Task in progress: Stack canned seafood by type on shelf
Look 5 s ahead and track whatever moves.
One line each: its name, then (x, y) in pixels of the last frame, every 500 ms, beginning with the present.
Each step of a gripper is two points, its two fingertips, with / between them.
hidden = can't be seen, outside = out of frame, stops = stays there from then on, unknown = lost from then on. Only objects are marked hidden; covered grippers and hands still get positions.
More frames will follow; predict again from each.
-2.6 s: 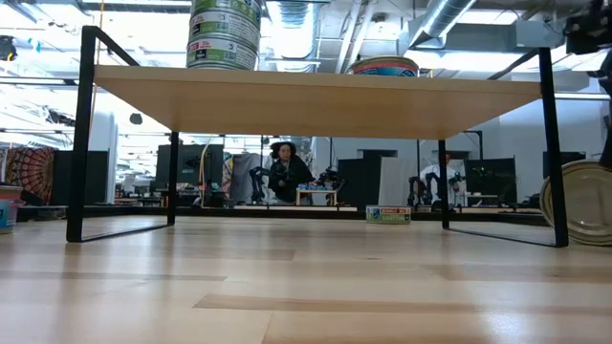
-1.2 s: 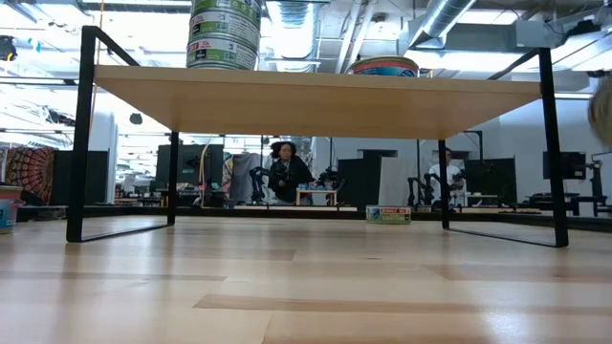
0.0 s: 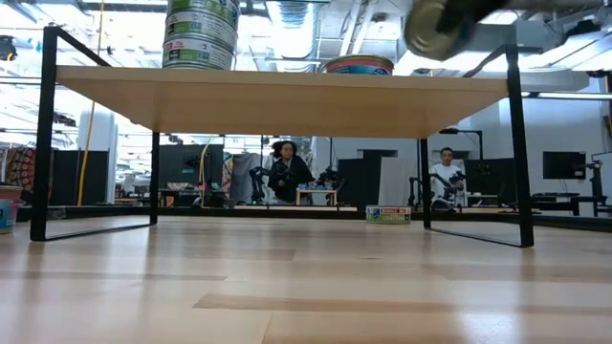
blue tuna can: (439, 28) (371, 9) (349, 32) (352, 36) (354, 40) stops
robot's right gripper: (441, 31)/(456, 33) outside (363, 45)/(364, 33) (383, 48)/(379, 42) (385, 43)/(379, 34) outside outside outside outside outside outside

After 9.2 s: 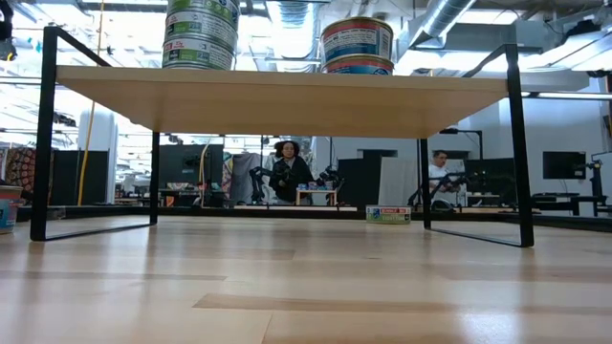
robot's right gripper: outside (352, 22)/(354, 14) (356, 28)/(356, 21) (359, 32)/(360, 33) (360, 26)/(359, 26) (357, 18)/(355, 11) (363, 19)/(357, 8) (367, 29)/(358, 18) (372, 12)/(364, 5) outside outside

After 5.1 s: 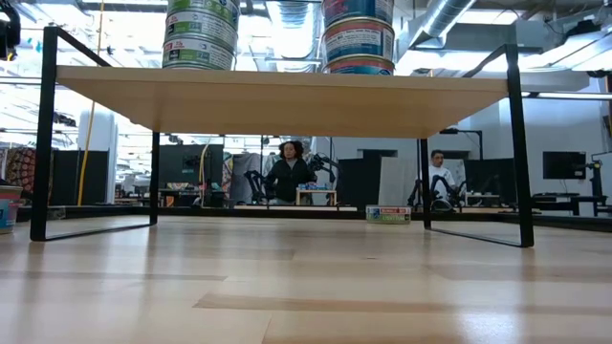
robot's right gripper: outside outside outside/(321, 8) outside outside outside outside stops

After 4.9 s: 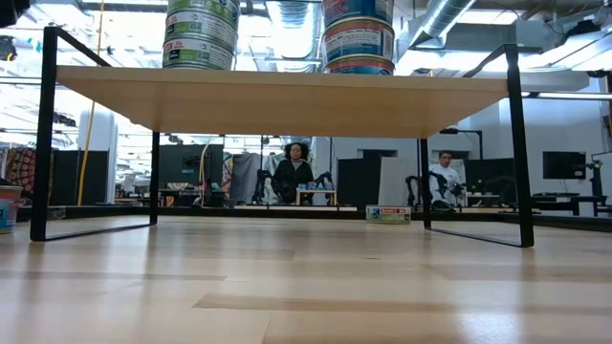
blue tuna can: hidden hidden hidden (69, 221) (127, 220) (127, 220) (127, 220) (140, 220) (115, 199) (92, 184) (91, 184)
robot's left gripper: outside outside outside (112, 88)/(26, 85) (91, 46)/outside (84, 123)/outside (123, 139)/(46, 175) (130, 189)/(96, 217) (76, 219)/(73, 221) (19, 209)/(19, 209) (39, 94)/outside
robot's right gripper: outside outside outside outside outside outside outside/(275, 14) outside/(276, 23) outside/(260, 69) (201, 32)/(252, 98) (220, 3)/(273, 80)

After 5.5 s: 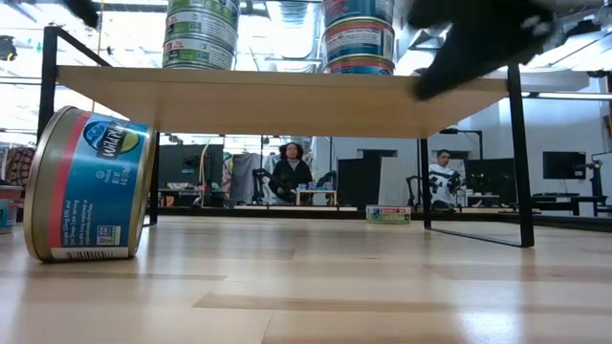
blue tuna can: (91, 184) (91, 184) (91, 184) (91, 184) (91, 184) (99, 169) hidden hidden hidden hidden hidden
robot's left gripper: (123, 15)/outside (197, 39)/(94, 5) (201, 93)/(70, 65) (176, 121)/(54, 99) (183, 150)/(43, 131) (137, 188)/(77, 185) outside outside outside outside outside
robot's right gripper: (411, 27)/(415, 91) (516, 50)/(488, 100) (538, 36)/(510, 91) outside/(538, 57) outside/(506, 57) outside/(504, 57) outside/(581, 0) outside/(509, 12) outside outside/(489, 0) outside

